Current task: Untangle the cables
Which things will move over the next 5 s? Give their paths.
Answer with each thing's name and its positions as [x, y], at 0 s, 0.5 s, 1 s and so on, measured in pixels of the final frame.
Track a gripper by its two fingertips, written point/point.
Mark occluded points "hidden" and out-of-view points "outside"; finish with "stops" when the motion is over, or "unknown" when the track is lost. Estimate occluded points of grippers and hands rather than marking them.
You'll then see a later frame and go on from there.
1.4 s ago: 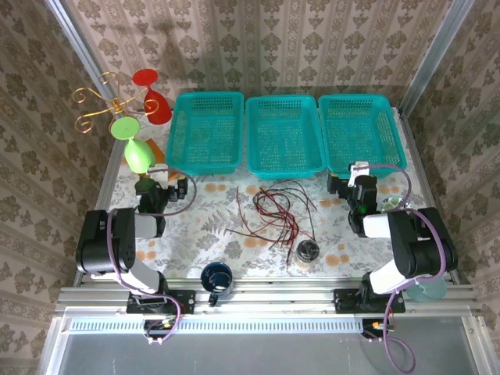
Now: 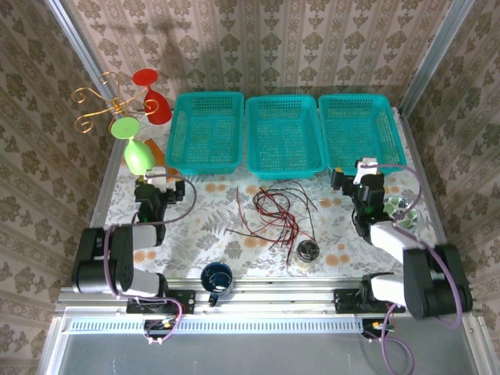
red cable: [271, 213] [271, 213] [271, 213] [271, 213] [271, 213] [271, 213] [271, 213] [271, 210] [273, 198] [273, 180] [272, 179]
white cable: [273, 215] [273, 215] [273, 215] [273, 215] [273, 215] [273, 215] [273, 215] [272, 212] [272, 195] [274, 168] [274, 166]
robot's left gripper: [149, 177]/[177, 177] [162, 158]/[193, 161] [197, 177]/[225, 188] [203, 187]/[229, 195] [210, 204]/[232, 208] [216, 212]/[234, 214] [217, 213]/[235, 215] [220, 207]/[237, 209] [225, 201]/[241, 206] [236, 193]/[250, 202] [257, 200]/[265, 209]
robot's right gripper: [339, 169]/[368, 170] [347, 166]/[377, 173] [312, 192]/[338, 197] [290, 211]/[310, 212] [267, 214]/[279, 213] [257, 213]/[264, 213] [259, 214]/[259, 214] [259, 193]/[260, 193] [267, 170]/[267, 170] [278, 139]/[278, 139] [276, 140]/[277, 140]

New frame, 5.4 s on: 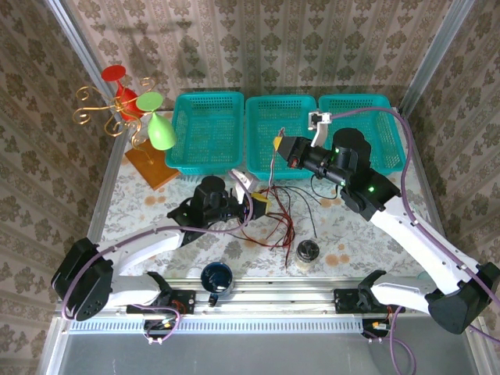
red cable: [272, 179] [273, 171] [261, 172] [261, 164] [261, 156] [258, 148] [243, 138] [232, 143] [228, 158] [208, 165] [202, 166]
white cable: [273, 166] [280, 163] [272, 170] [278, 161] [284, 153] [291, 144] [306, 138] [321, 137] [353, 135] [363, 142] [378, 146]
robot's left gripper: [268, 200]/[270, 203] [265, 198]/[265, 198] [258, 191]/[258, 191] [257, 193]/[257, 193] [256, 192]/[257, 192] [232, 161]/[232, 161] [173, 145]/[173, 145] [130, 149]/[130, 149] [102, 180]/[102, 180] [128, 175]/[128, 175] [168, 140]/[168, 140]
robot's right gripper: [276, 140]/[276, 140] [275, 146]/[279, 147] [271, 168]/[281, 172] [269, 172]/[275, 174] [268, 176]/[269, 176] [318, 135]/[319, 135] [351, 134]/[352, 134] [389, 130]/[390, 130] [429, 139]/[430, 140] [418, 140]/[419, 141] [414, 127]/[415, 127]

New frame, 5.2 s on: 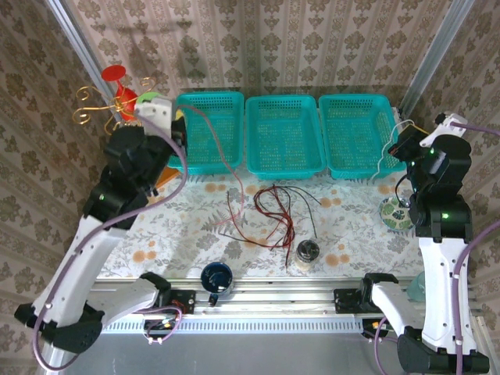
red cable: [223, 156] [215, 103] [226, 114] [229, 97] [227, 84] [202, 77] [230, 125] [220, 135] [217, 134] [215, 133] [213, 131]
white cable: [389, 144] [378, 143] [385, 140] [380, 141] [380, 138] [383, 138] [377, 138] [380, 136] [379, 135] [375, 135] [370, 135]
robot's left gripper: [178, 113]/[178, 113] [173, 57]/[173, 57] [177, 49]/[177, 49] [174, 43]/[174, 43] [165, 13]/[165, 13] [153, 9]/[153, 9] [196, 89]/[196, 90] [211, 126]/[211, 126] [202, 141]/[202, 141] [203, 149]/[203, 149] [198, 142]/[212, 149]
robot's right gripper: [411, 126]/[412, 127] [411, 122]/[412, 123] [409, 118]/[410, 119] [409, 116]/[410, 116] [412, 110]/[412, 111] [409, 109]/[410, 109] [409, 110]/[409, 110] [409, 109]/[409, 110] [410, 105]/[411, 106] [406, 105]/[407, 106] [402, 105]/[403, 106]

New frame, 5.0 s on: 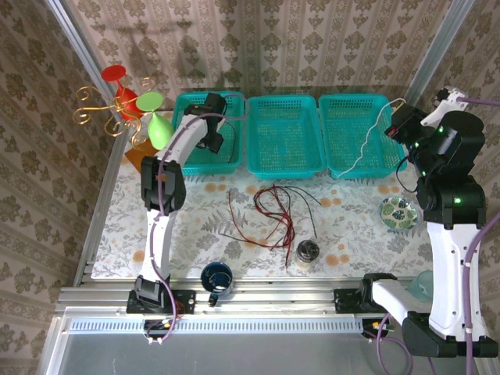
white cable: [370, 135] [367, 131] [328, 98] [302, 129] [285, 149] stops
robot's left gripper: [197, 141]/[212, 148] [202, 119]/[221, 127] [217, 127]/[238, 134] [218, 159]/[239, 164] [217, 176]/[238, 179] [218, 178]/[239, 181] [216, 184]/[238, 187] [221, 191]/[241, 193] stops
robot's right gripper: [402, 105]/[403, 106] [389, 99]/[390, 99] [358, 56]/[359, 56] [304, 78]/[305, 78] [288, 142]/[288, 142] [279, 155]/[290, 156] [289, 131]/[312, 132] [299, 198]/[313, 199] [292, 201]/[301, 204] [289, 204]/[296, 207] [289, 207]/[290, 207]

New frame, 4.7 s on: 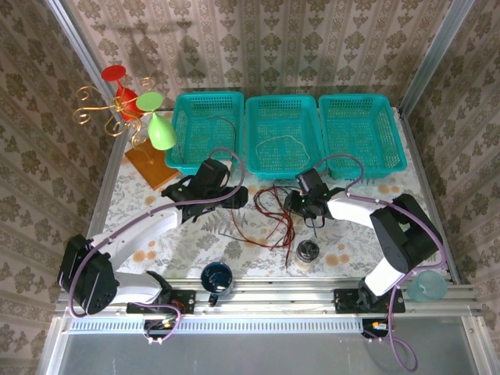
red cable: [274, 210] [278, 205] [282, 201] [281, 190] [281, 180] [280, 174] [278, 177] [277, 180] [276, 188] [275, 186] [274, 184]
black cable: [276, 205] [280, 201] [284, 197] [284, 186] [283, 175] [282, 169] [280, 171] [280, 175] [279, 183] [281, 184] [278, 180]
robot's left gripper: [223, 192]/[243, 194] [223, 193]/[243, 195] [222, 188]/[241, 192] [208, 175]/[228, 178] [210, 173]/[229, 176] [248, 177]/[264, 186] [271, 188]/[280, 194] [276, 194]/[276, 194] [271, 191]/[271, 191] [267, 192]/[267, 192] [265, 190]/[265, 190]
robot's right gripper: [287, 205]/[294, 208] [290, 204]/[291, 204] [297, 193]/[297, 193] [299, 162]/[299, 162] [301, 139]/[301, 139] [288, 157]/[289, 157] [286, 157]/[287, 158] [283, 159]/[289, 162] [282, 170]/[295, 173] [291, 189]/[306, 178] [278, 174]/[278, 173]

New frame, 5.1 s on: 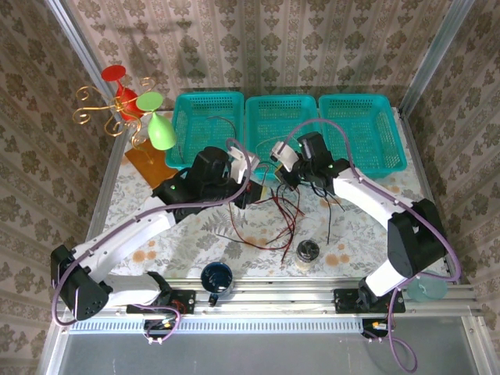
red cable: [273, 184] [266, 165] [256, 148] [213, 146] [116, 170] [154, 148] [222, 140] [222, 105] [220, 108] [217, 111] [215, 113]
black cable: [277, 178] [283, 162] [296, 143] [340, 125] [386, 131] [388, 127] [377, 137] [375, 137] [377, 136] stops
robot's left gripper: [264, 190]/[264, 190] [243, 177]/[244, 177] [196, 152]/[196, 152] [119, 161]/[120, 161] [73, 183]/[73, 183] [128, 148]/[129, 148] [180, 105]/[180, 105] [178, 57]/[178, 57] [177, 12]/[177, 12] [153, 7]/[154, 7] [202, 83]/[202, 83]
robot's right gripper: [276, 172]/[277, 171] [293, 150]/[294, 149] [334, 130]/[335, 129] [394, 121]/[396, 121] [424, 127]/[425, 127] [421, 126]/[422, 127] [410, 129]/[411, 130] [403, 133]/[404, 134] [401, 133]/[402, 134] [399, 133]/[400, 134] [397, 134]/[398, 134]

